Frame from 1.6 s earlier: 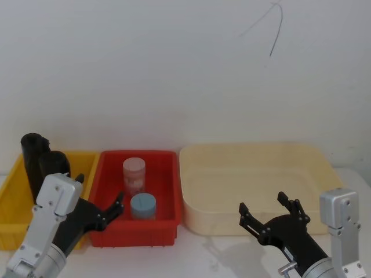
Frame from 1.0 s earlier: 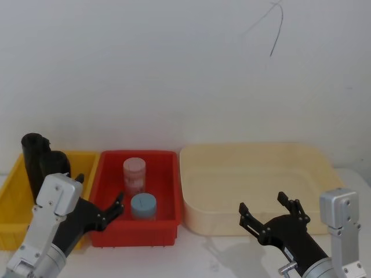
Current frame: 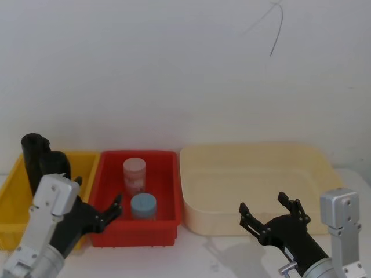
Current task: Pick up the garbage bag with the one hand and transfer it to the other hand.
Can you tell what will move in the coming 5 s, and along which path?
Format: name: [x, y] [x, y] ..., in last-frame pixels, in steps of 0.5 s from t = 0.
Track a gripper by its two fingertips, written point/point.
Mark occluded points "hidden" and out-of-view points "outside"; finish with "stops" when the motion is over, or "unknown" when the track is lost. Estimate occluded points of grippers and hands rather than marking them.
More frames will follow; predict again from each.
black garbage bag roll: [61, 186] [61, 186] [61, 186] [61, 186] [61, 186] [61, 186] [64, 177] [68, 155] [99, 135] [131, 120] [164, 123]
robot's left gripper: [86, 177]/[123, 195] [50, 190]/[90, 203] [37, 188]/[76, 198] [45, 174]/[82, 186] [47, 163]/[84, 175] [51, 160]/[81, 170] [57, 159]/[77, 166] [65, 129]/[82, 136] [85, 92]/[102, 100] [132, 92]/[147, 99] [165, 95]/[180, 102]
robot's right gripper: [243, 204]/[280, 193] [243, 204]/[280, 193] [243, 204]/[280, 193] [243, 204]/[280, 193] [243, 204]/[280, 193] [243, 204]/[280, 193] [243, 204]/[280, 193] [243, 204]/[280, 193] [240, 202]/[276, 190] [209, 189]/[243, 172] [169, 171]/[201, 151]

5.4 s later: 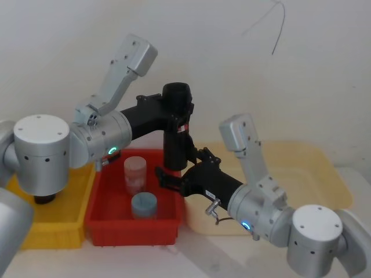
black garbage bag roll: [177, 126] [179, 127] [185, 130] [187, 133] [185, 133] [184, 134] [184, 137] [208, 127] [245, 119] [259, 140] [273, 160]
robot's left gripper: [180, 97]/[194, 106] [183, 98]/[197, 108] [191, 100]/[205, 110] [195, 104]/[209, 114] [196, 105]/[210, 115] [197, 105]/[211, 116] [192, 102]/[216, 120] [170, 95]/[202, 116] [134, 82]/[169, 101] [110, 84]/[147, 101] [102, 85]/[139, 101]
robot's right gripper: [157, 168]/[189, 147] [164, 166]/[194, 146] [163, 165]/[193, 145] [156, 161]/[187, 142] [156, 155]/[178, 143] [157, 154]/[176, 144] [163, 149]/[181, 140] [189, 128]/[208, 121] [227, 117]/[247, 112] [247, 120]/[276, 115] [251, 123]/[286, 117]

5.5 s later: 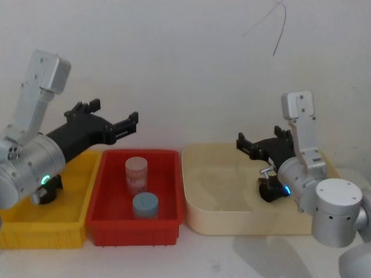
robot's left gripper: [102, 101]/[138, 116] [102, 119]/[137, 133] [101, 124]/[136, 137] stops
robot's right gripper: [240, 134]/[274, 127] [215, 155]/[247, 143] [186, 170]/[216, 152] [163, 187]/[192, 167] [148, 197]/[178, 178] [141, 206]/[171, 187] [135, 208]/[165, 190] [130, 206]/[161, 189] [129, 207]/[160, 191] [128, 207]/[156, 192] [133, 199]/[153, 189]

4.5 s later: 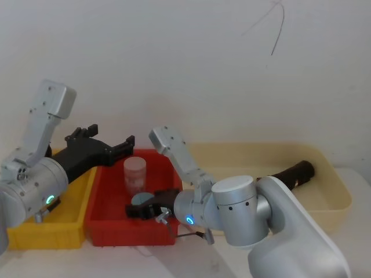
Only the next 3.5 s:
small jar with blue lid: [144, 209] [146, 204] [162, 167] [204, 129] [240, 177] [251, 173] [246, 173] [245, 173]
robot's right gripper: [128, 207]/[156, 192] [133, 199]/[153, 189] [149, 155]/[170, 149] [191, 110]/[213, 109] [235, 112]/[261, 113] [232, 126]/[264, 126] [205, 150]/[237, 142] [173, 178]/[204, 163]

